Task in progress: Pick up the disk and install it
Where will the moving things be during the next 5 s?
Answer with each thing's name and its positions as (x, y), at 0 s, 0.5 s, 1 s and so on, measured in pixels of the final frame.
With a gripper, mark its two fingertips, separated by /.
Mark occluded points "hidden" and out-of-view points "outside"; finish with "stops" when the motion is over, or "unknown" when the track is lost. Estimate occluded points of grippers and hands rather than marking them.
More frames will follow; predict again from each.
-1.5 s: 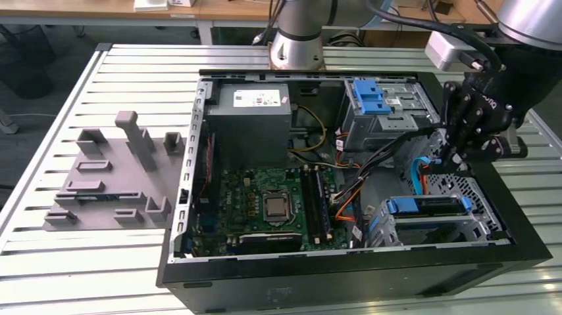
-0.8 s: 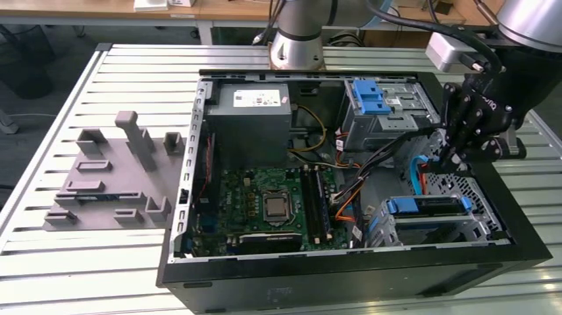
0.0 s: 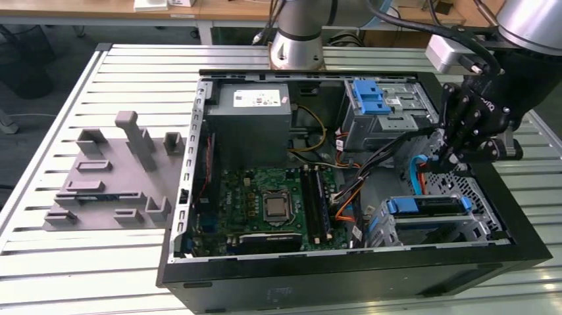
black power connector with red wires: (428, 168) (429, 170) (431, 172) (432, 173) (434, 176) (436, 178) (438, 181) (438, 183) (439, 185) stops
gripper: (442, 164)/(444, 167) (444, 168)/(446, 172) (446, 172)/(448, 176) (447, 174)/(449, 178) (448, 178)/(450, 182) (447, 181)/(450, 185) (448, 187)/(450, 191) (447, 187)/(450, 192) stops

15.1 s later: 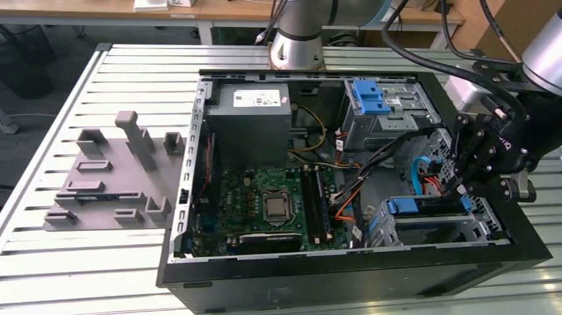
gripper: (451, 195)/(451, 195) (451, 195)/(451, 195) (451, 195)/(451, 195) (449, 195)/(450, 195) (446, 195)/(446, 195) (446, 194)/(446, 195) (443, 194)/(443, 194) stops

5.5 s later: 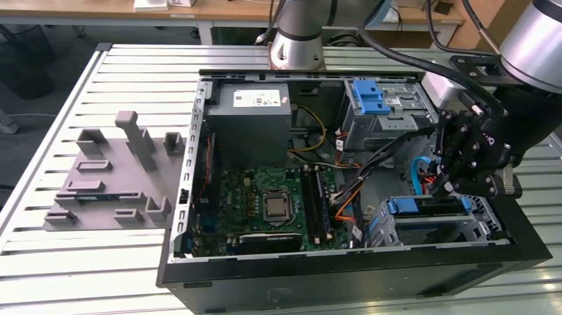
gripper: (439, 192)/(439, 192) (440, 190)/(440, 190) (442, 187)/(442, 188) (444, 185)/(444, 185) (444, 184)/(444, 184) (445, 183)/(445, 183) (446, 181)/(446, 182) (447, 179)/(447, 180) (448, 177)/(448, 178) (447, 175)/(447, 176) (446, 172)/(447, 172)

